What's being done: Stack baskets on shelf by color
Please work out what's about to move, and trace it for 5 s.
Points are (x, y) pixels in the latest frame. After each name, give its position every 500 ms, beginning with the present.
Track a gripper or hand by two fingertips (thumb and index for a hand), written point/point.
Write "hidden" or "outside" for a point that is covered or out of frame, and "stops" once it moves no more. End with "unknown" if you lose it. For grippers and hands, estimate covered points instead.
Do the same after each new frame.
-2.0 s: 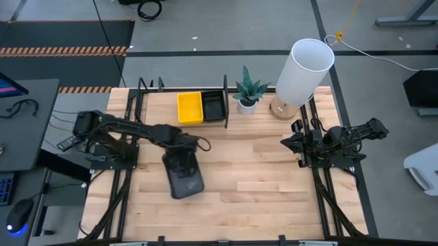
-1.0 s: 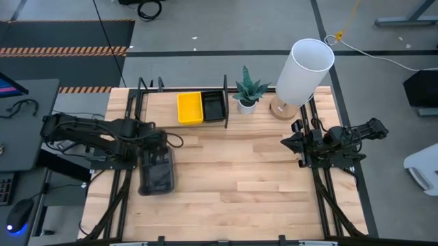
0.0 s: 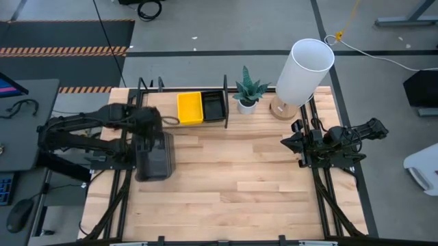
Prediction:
stack of gray baskets: (154, 156) (153, 142) (158, 124) (160, 113) (161, 108) (164, 107) (168, 106) (165, 105) (164, 104) stops
human hand: outside outside outside outside outside outside outside outside (120, 232)/(128, 218) (123, 233)/(130, 218) (133, 235)/(136, 220)
robot's left gripper: (155, 133)/(155, 134) (154, 120)/(154, 121) (159, 105)/(159, 106) (159, 96)/(159, 96) (155, 93)/(155, 93) (161, 91)/(161, 92) (166, 90)/(166, 91) (165, 87)/(165, 89) (165, 84)/(165, 85) (163, 81)/(163, 84) (165, 72)/(165, 81)

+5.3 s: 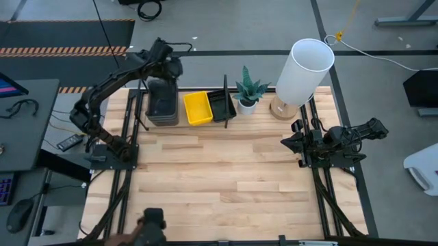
stack of gray baskets: (162, 103) (160, 103) (158, 103) (158, 103) (158, 103) (158, 103) (158, 103) (158, 103) (154, 102) stops
yellow basket: (198, 108) (198, 108) (198, 108) (196, 109) (190, 109) (187, 109) (187, 109) (187, 109) (182, 109) stops
black basket: (221, 105) (221, 105) (221, 105) (221, 105) (221, 105) (221, 105) (221, 105) (221, 105) (210, 105) stops
robot's left gripper: (177, 71)/(177, 78) (182, 96)/(182, 99) (187, 99)/(187, 101) (193, 108)/(193, 111) (184, 104)/(183, 106) (179, 100)/(179, 102) (205, 94)/(205, 96) (217, 107)/(218, 110) (201, 102)/(201, 105) (207, 104)/(207, 105) (206, 107)/(206, 107)

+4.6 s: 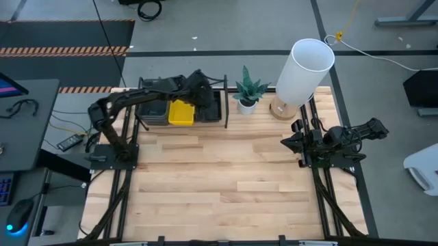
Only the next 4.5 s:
robot's left gripper: (209, 105)/(210, 106) (203, 112)/(203, 112) (189, 137)/(189, 138) (182, 153)/(182, 154) (175, 158)/(175, 158) (172, 161)/(171, 162) stops
robot's right gripper: (282, 142)/(281, 141) (282, 142)/(281, 141) (282, 142)/(281, 141) (279, 144)/(279, 144) (275, 149)/(275, 148) stops

